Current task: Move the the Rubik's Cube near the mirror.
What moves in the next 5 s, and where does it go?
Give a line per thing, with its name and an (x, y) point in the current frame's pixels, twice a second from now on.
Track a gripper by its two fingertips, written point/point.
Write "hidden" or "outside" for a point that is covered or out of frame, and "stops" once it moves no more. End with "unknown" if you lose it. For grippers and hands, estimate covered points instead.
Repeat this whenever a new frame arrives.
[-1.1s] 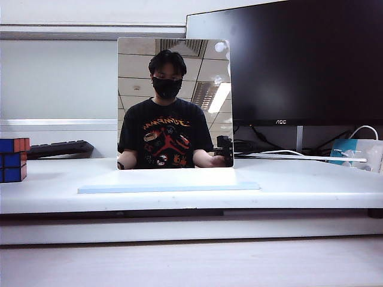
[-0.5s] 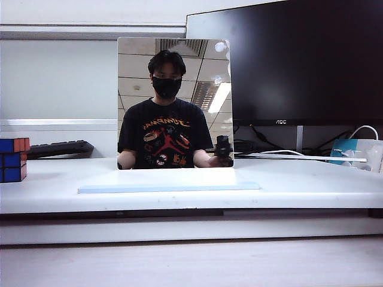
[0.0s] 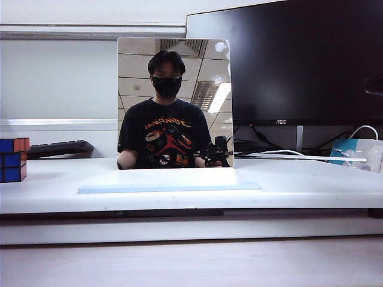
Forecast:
Rubik's Cube: (8, 160) (8, 160) (8, 160) (11, 160) (18, 159) (77, 142) (148, 132) (152, 147) (159, 154) (170, 159) (170, 159)
robot's left gripper: outside outside outside outside/(28, 127) outside/(36, 158) (78, 143)/(98, 123) (147, 132)/(177, 115) (163, 164)/(197, 147) (146, 166)/(184, 153) (150, 150)/(204, 127) (147, 36)/(156, 34)

